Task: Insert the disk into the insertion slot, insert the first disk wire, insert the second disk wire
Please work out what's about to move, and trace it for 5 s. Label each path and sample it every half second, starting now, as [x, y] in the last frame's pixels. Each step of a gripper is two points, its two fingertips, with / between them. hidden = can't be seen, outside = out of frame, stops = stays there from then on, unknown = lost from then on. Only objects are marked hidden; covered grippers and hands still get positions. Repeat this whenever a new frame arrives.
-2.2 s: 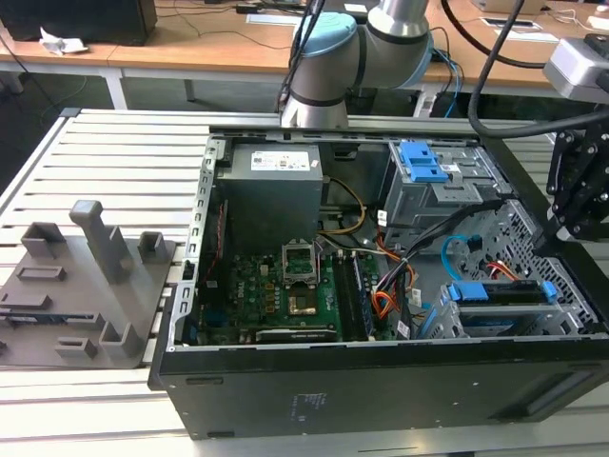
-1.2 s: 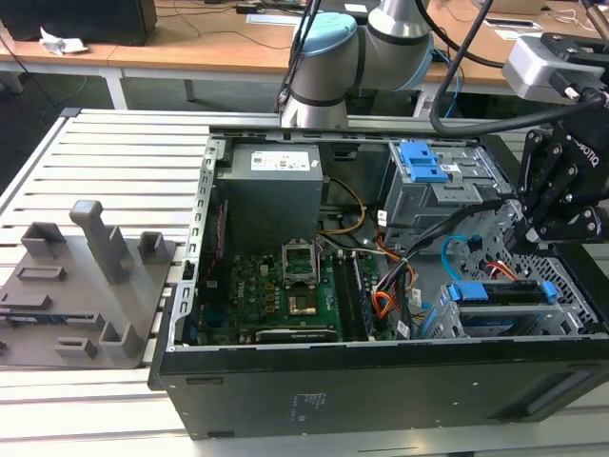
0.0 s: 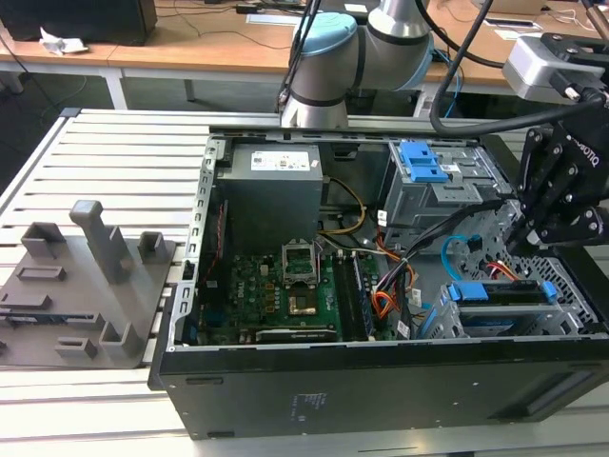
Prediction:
gripper: [515, 243]/[517, 246] [513, 236]/[520, 253] [504, 222]/[511, 237] [503, 221]/[511, 237] [502, 222]/[513, 237] [489, 223]/[500, 238] [473, 225]/[483, 240] [465, 229]/[474, 244] [464, 234]/[474, 248] [467, 238]/[471, 244] [468, 239]/[470, 243]

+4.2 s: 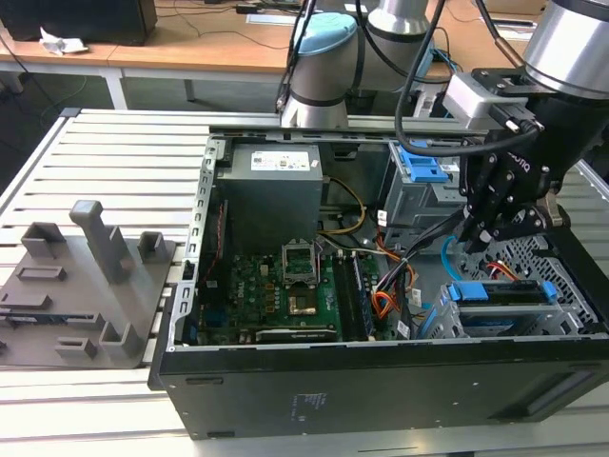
blue SATA data cable: [459, 251] [459, 253] [459, 255] [460, 256] [464, 264] [471, 267] [477, 265] stops
gripper: [464, 234]/[474, 248] [467, 239]/[470, 243] [468, 240]/[471, 244] [473, 251]/[476, 255] [481, 266]/[485, 271] [493, 272]/[496, 277] [500, 274]/[503, 279] stops

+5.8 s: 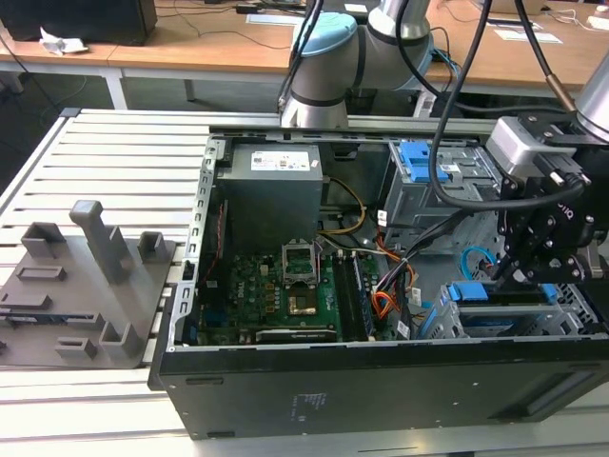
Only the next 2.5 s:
gripper: [501, 277]/[504, 282] [500, 278]/[503, 283] [499, 274]/[505, 285] [507, 261]/[513, 270] [514, 258]/[515, 258] [501, 258]/[502, 259]

